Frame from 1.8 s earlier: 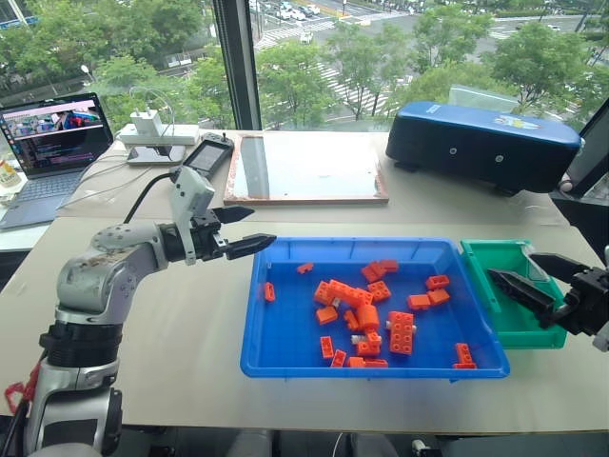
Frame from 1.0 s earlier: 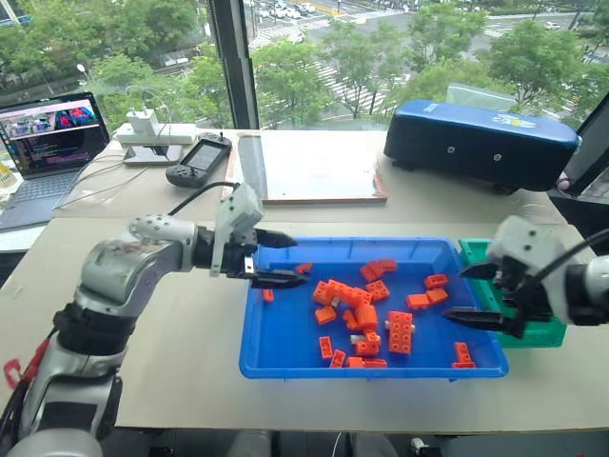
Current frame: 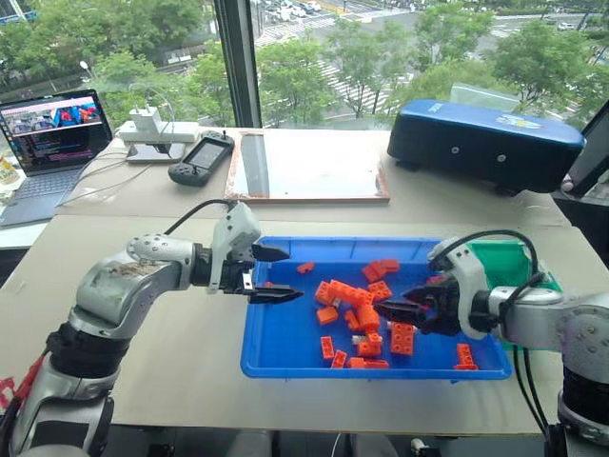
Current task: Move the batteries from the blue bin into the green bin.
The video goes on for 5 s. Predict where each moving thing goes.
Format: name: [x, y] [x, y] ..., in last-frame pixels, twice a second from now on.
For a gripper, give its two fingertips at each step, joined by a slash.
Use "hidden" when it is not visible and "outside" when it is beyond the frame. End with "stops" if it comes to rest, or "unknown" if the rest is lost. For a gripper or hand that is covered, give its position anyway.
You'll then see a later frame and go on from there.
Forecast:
silver battery: [401, 327] [401, 327] [396, 321] [391, 315] [386, 306] [383, 303] [400, 293] [445, 267] [489, 242] [519, 240] hidden
large orange brick: [401, 332] [401, 332] [409, 314] [419, 284] [422, 288] [422, 288] [422, 288] [422, 288] [421, 288] [421, 288] hidden
left gripper: [290, 255]/[304, 293] [297, 254]/[309, 292] [297, 252]/[309, 290] [297, 250]/[310, 288] [298, 250]/[310, 287] [298, 249]/[311, 287] [299, 248]/[313, 286] [300, 247]/[314, 285] [300, 246]/[315, 283] [303, 246]/[317, 283] [298, 246]/[312, 285]
right gripper: [402, 295]/[373, 306] [404, 307]/[382, 310] [407, 293]/[390, 298] [415, 269]/[402, 275] [415, 247]/[390, 258] [405, 275]/[395, 291] [414, 285]/[412, 296] [455, 263]/[453, 272] [497, 240]/[495, 248] [503, 247]/[498, 258] [449, 265]/[442, 284]

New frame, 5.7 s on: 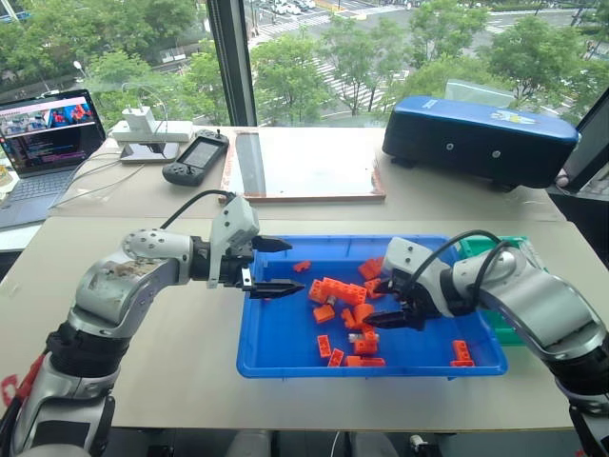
orange cylinder block: [365, 317] [363, 316] [362, 315] [362, 315] [360, 314] [382, 296] [425, 271] [439, 273] [439, 273] [439, 273] hidden
small orange brick: [371, 335] [371, 335] [371, 335] [371, 335] [371, 335] [371, 335] [371, 335] [371, 335] [370, 334] [385, 310] [409, 274]
right gripper: [374, 289]/[363, 320] [372, 293]/[362, 319] [367, 296]/[359, 322] [365, 291]/[347, 330] [365, 293]/[351, 327] [390, 283]/[380, 304] [410, 271]/[399, 298] [372, 303]/[364, 343] [368, 317]/[360, 348] [386, 303]/[378, 321] [403, 269]/[392, 290]

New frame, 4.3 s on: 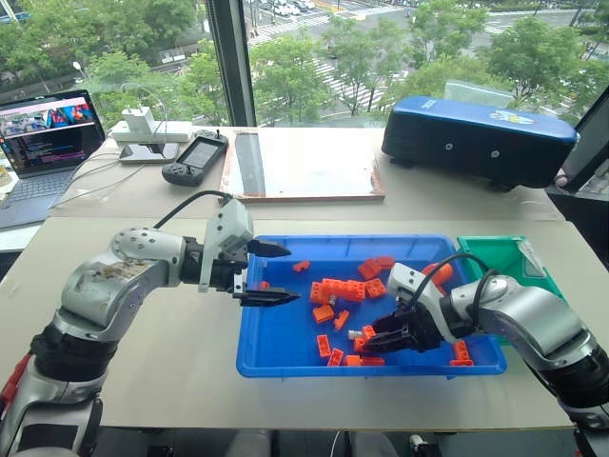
silver battery: [363, 335] [363, 333] [363, 333] [363, 333] [363, 333] [363, 331] [441, 274] [498, 241] hidden hidden hidden
small orange brick: [369, 333] [409, 274] hidden [416, 266] [416, 266] [416, 266] [416, 266] [416, 266] hidden hidden hidden
left gripper: [292, 253]/[300, 296] [293, 252]/[302, 296] [294, 253]/[302, 297] [295, 253]/[303, 296] [294, 253]/[303, 296] [294, 253]/[303, 296] [295, 254]/[303, 297] [294, 254]/[303, 297] [288, 250]/[298, 291] [282, 246]/[293, 286] [281, 247]/[292, 286]
right gripper: [369, 327]/[363, 347] [412, 268]/[402, 283] [390, 271]/[377, 301] [366, 295]/[351, 324] [358, 312]/[346, 332] [354, 320]/[348, 331] [431, 268]/[426, 274] [466, 241]/[460, 252] [416, 254]/[408, 277] [366, 267]/[357, 302] [350, 278]/[345, 298]

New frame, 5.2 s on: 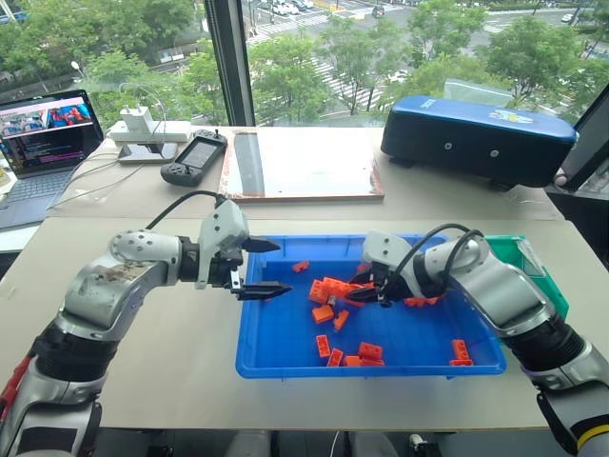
orange cylinder block: hidden hidden [439, 273] [428, 261] hidden hidden hidden hidden hidden hidden hidden
long stacked orange brick: [338, 291] [337, 289] [344, 265] [409, 269] [423, 273] hidden hidden [423, 273] [423, 273] hidden hidden
right gripper: [348, 282]/[344, 296] [347, 280]/[343, 288] [354, 254]/[350, 263] [418, 243]/[407, 262] [358, 252]/[346, 285] [343, 260]/[328, 290] [340, 266]/[325, 295] [337, 256]/[329, 291] [326, 273]/[337, 310] [328, 282]/[334, 307] [330, 295]/[331, 306]

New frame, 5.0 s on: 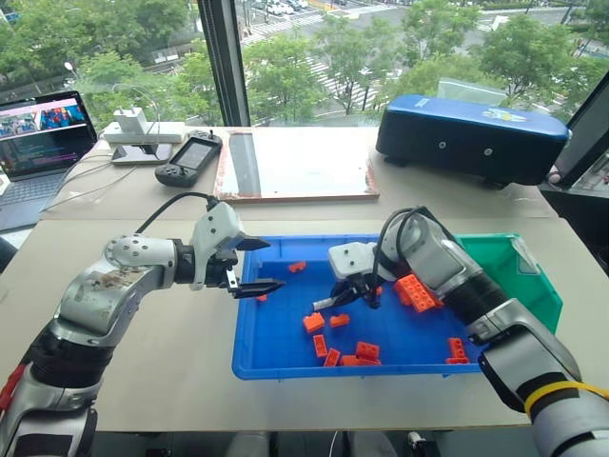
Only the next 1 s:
silver battery: [325, 304] [400, 240] [520, 247]
left gripper: [270, 245]/[285, 283] [280, 240]/[295, 279] [311, 217]/[322, 258]
right gripper: [330, 295]/[331, 306] [412, 237]/[408, 248] [533, 248]/[521, 259]

